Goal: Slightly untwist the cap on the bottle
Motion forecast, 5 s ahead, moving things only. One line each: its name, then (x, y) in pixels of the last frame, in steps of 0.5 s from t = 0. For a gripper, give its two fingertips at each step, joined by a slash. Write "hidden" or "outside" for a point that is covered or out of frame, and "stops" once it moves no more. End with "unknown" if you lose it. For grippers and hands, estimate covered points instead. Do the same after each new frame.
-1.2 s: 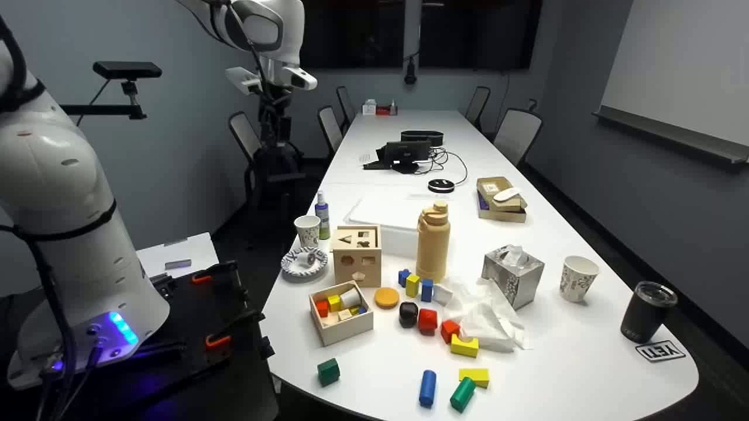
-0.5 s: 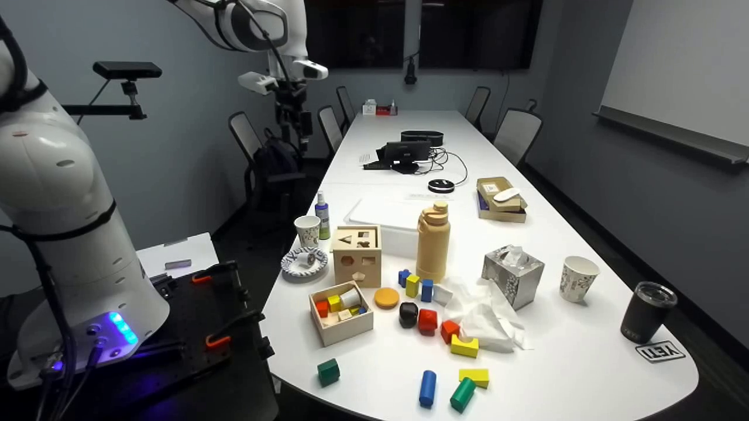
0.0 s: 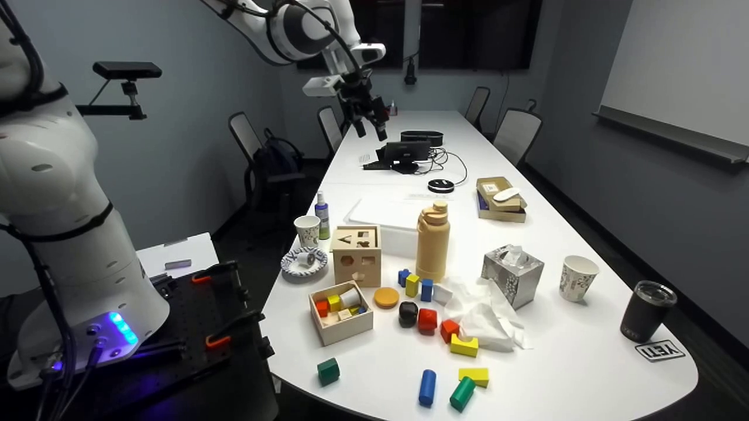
gripper: (384, 138)/(364, 135) (425, 153)/(405, 148) (447, 179)/(428, 172) (448, 195)/(433, 184) (449, 208)/(434, 196) (447, 208)/(439, 202) (446, 207)/(438, 201) (444, 206)/(435, 200) (440, 205)/(430, 200) stops

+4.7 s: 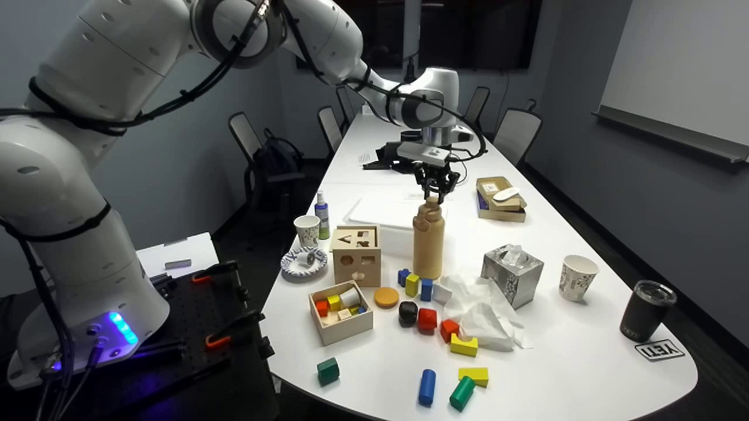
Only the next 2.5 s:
gripper: (441, 203)/(428, 199) (439, 201)/(426, 198) (438, 201)/(424, 198) (436, 198)/(421, 196) (450, 177)/(421, 176) (461, 146)/(432, 145)

